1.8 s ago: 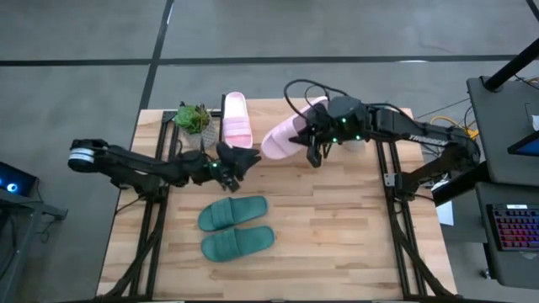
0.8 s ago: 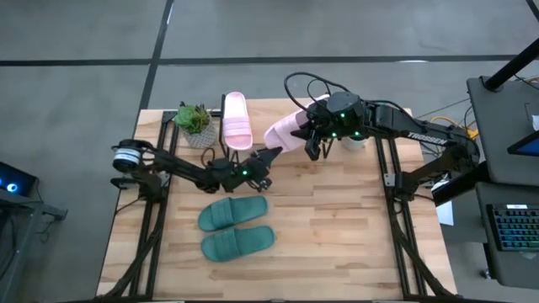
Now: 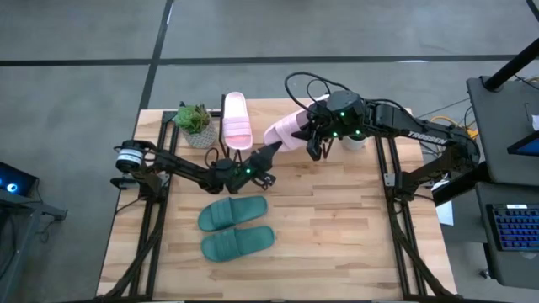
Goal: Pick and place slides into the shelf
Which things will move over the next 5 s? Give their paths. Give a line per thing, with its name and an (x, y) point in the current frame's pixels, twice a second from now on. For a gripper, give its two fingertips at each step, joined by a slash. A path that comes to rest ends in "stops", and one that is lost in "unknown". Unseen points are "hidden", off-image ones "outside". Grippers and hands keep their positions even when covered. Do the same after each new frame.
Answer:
pink slide sandal: (295, 124) (283, 116) (271, 109) (267, 110) (264, 110) (263, 110) (263, 112) stops
robot's left gripper: (278, 138)/(278, 138) (267, 129)/(267, 129) (264, 131)/(264, 131) (265, 132)/(265, 132) (270, 134)/(270, 135) (265, 130)/(265, 130) (262, 127)/(266, 131) (262, 125)/(269, 133) (268, 127)/(274, 136) (269, 131)/(274, 140) (276, 148)/(282, 157)
robot's right gripper: (292, 136)/(292, 136) (291, 118)/(293, 113) (294, 108)/(298, 101) stops

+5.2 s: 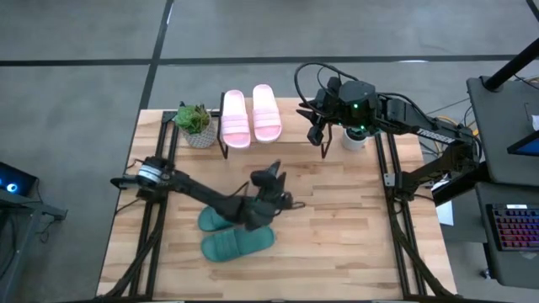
robot's left gripper: (278, 160)/(284, 169) (268, 198)/(268, 220) (235, 184)/(237, 201) (217, 196)/(217, 197) (214, 187)/(214, 188) stops
robot's right gripper: (297, 110)/(299, 106) (297, 110)/(299, 106) (287, 135)/(287, 131) (280, 138)/(281, 134) (272, 147)/(272, 136) (265, 134)/(264, 124) (272, 123)/(271, 113) (271, 125)/(269, 114) (270, 121)/(269, 116) (269, 116)/(269, 116) (267, 120)/(267, 120)

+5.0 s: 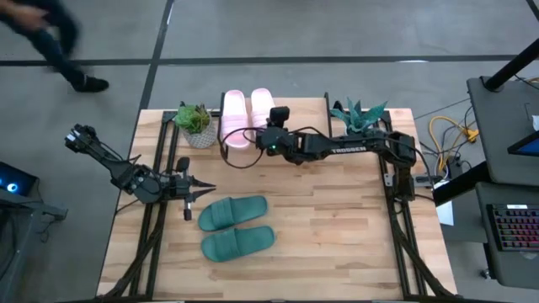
robot's right gripper: (267, 120)/(267, 120) (264, 125)/(264, 125) (262, 131)/(264, 124) (264, 134)/(266, 123) (262, 136)/(265, 124) (280, 136)/(282, 125) (285, 131)/(286, 126) (283, 132)/(283, 132) (278, 136)/(278, 136) (280, 135)/(280, 135) (286, 151)/(286, 151)

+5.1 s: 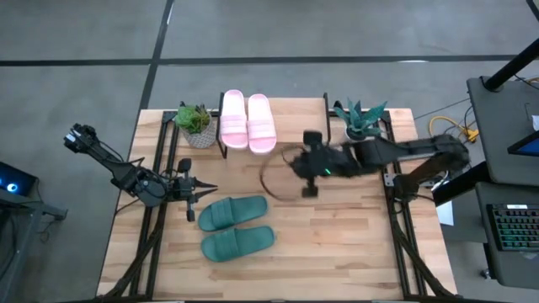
robot's left gripper: (216, 187)/(217, 188) (219, 188)/(219, 189) (228, 205)/(227, 212) (229, 211)/(227, 217) (222, 216)/(218, 222) (215, 211)/(212, 216) (214, 211)/(211, 216) (216, 213)/(213, 218) (219, 212)/(217, 217) (222, 208)/(221, 212) (222, 209)/(222, 209)
robot's right gripper: (288, 161)/(288, 161) (296, 202)/(296, 202) (287, 210)/(287, 210) (284, 220)/(284, 220) stops

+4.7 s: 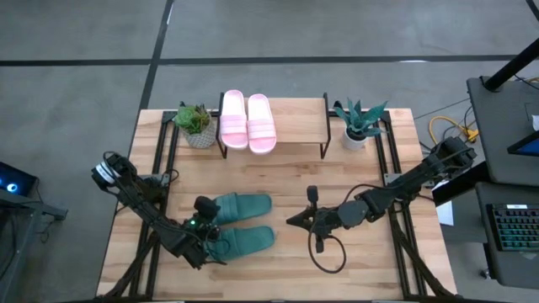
green slide sandal: (236, 208) (239, 209) (242, 212) (245, 220) (251, 225) (257, 233) (265, 225) (265, 229) (265, 229) (274, 200) (286, 144)
robot's left gripper: (221, 209)/(221, 210) (223, 206)/(223, 206) (223, 205)/(223, 205) (226, 209)/(226, 209) (229, 212)/(229, 212) (231, 220)/(231, 220) (238, 210)/(238, 210) (240, 212)/(240, 212) (240, 212)/(240, 212) (230, 185)/(234, 194) (221, 174)/(228, 186)
robot's right gripper: (286, 221)/(286, 221) (285, 221)/(285, 221) (282, 220)/(282, 220) (289, 236)/(285, 228) (295, 243)/(290, 229) (303, 250)/(299, 239) (293, 250)/(289, 240) (293, 248)/(289, 239) (290, 242)/(289, 241) (293, 224)/(293, 222) (293, 170)/(294, 168)

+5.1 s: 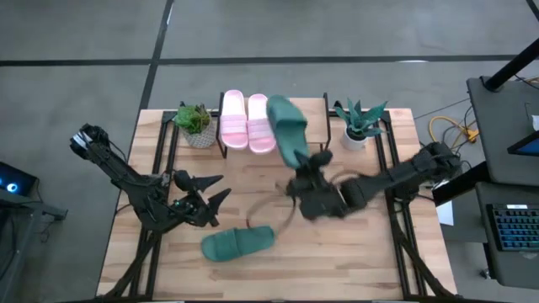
green slide sandal: (288, 131) (296, 124) (304, 117) (311, 112) (313, 115) (315, 117) stops
robot's left gripper: (221, 176)/(229, 188) (215, 176)/(222, 186) (214, 175)/(222, 186) (214, 175)/(222, 186) (214, 175)/(222, 186) (214, 175)/(222, 186) (214, 175)/(222, 186) (214, 175)/(222, 186) (216, 178)/(223, 188) (232, 227)/(233, 239) (220, 241)/(223, 251)
robot's right gripper: (293, 155)/(294, 154) (309, 130)/(310, 128) (311, 124)/(312, 122) (308, 122)/(309, 120) (312, 128)/(312, 126) (314, 139)/(315, 134) (315, 153)/(317, 142) (315, 156)/(319, 141) (309, 162)/(314, 146) (305, 172)/(308, 156) (306, 173)/(308, 158)

